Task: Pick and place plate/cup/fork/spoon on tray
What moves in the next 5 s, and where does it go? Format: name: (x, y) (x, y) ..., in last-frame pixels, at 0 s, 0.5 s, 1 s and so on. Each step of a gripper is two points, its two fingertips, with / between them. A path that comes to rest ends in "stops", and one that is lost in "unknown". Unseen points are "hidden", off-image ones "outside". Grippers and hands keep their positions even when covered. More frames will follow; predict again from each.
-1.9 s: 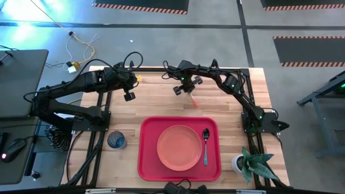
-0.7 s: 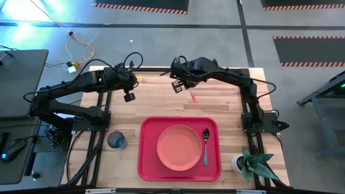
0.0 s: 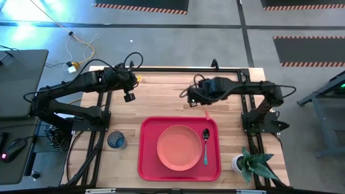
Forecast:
fork with orange handle: (204, 104) (211, 122) (211, 135) (212, 144) (213, 147) (213, 148) stops
robot's right gripper: (204, 99)/(204, 99) (212, 119)/(212, 119) (212, 132)/(212, 132) (211, 142)/(211, 142) (212, 146)/(212, 146) stops

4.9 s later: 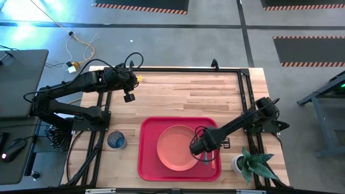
robot's left gripper: (136, 80)/(137, 83) (136, 81)/(137, 83) (133, 89)/(134, 91) (133, 97)/(134, 99) stops
robot's right gripper: (211, 146)/(212, 146) (207, 148)/(208, 148) (202, 137)/(203, 137) (196, 127)/(197, 127) (190, 137)/(192, 135) (195, 146)/(198, 145) (198, 152)/(202, 152) (199, 153)/(203, 153) (201, 156)/(205, 155) (199, 160)/(202, 159) (199, 161)/(203, 160)

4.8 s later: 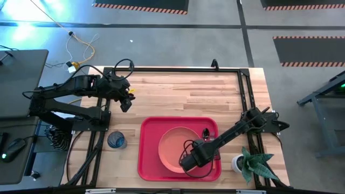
translucent blue cup: (117, 140) (117, 140) (117, 140) (117, 140) (117, 140) (117, 140) (117, 140) (117, 140) (117, 139) (127, 134) (139, 129)
robot's left gripper: (133, 96)/(135, 98) (133, 96)/(135, 98) (133, 96)/(135, 98) (130, 101)/(132, 102) (120, 105)/(122, 107) (118, 114)/(119, 119) (118, 126)/(118, 131) (115, 129)/(115, 134) (115, 129)/(115, 132) (116, 131)/(116, 131) (132, 125)/(132, 125)
robot's right gripper: (199, 161)/(202, 160) (199, 161)/(203, 160) (199, 160)/(203, 160) (194, 148)/(198, 147) (202, 130)/(205, 129) (204, 127)/(208, 125) (208, 124)/(211, 122) (208, 120)/(211, 118) (208, 119)/(211, 117) stops

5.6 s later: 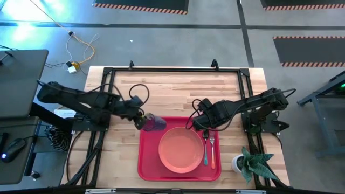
translucent blue cup: (154, 123) (151, 124) (148, 128) stops
robot's left gripper: (146, 117)/(146, 117) (146, 118)/(146, 118) (144, 123)/(144, 123) (145, 123)/(146, 123) (146, 123)/(146, 123) (145, 123)/(147, 125) (145, 122)/(147, 125) (147, 120)/(149, 124) (147, 114)/(148, 118) (140, 111)/(141, 115) (134, 114)/(134, 118)

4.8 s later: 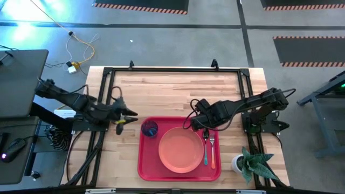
robot's left gripper: (138, 115)/(138, 119) (129, 111)/(129, 115) (132, 122)/(130, 126) (133, 128)/(130, 131) stops
robot's right gripper: (201, 115)/(204, 113) (200, 116)/(203, 114) (195, 118)/(198, 116) (189, 105)/(191, 102) (203, 97)/(204, 93) (221, 104)/(220, 100) (218, 116)/(218, 113) (217, 119)/(217, 115) stops

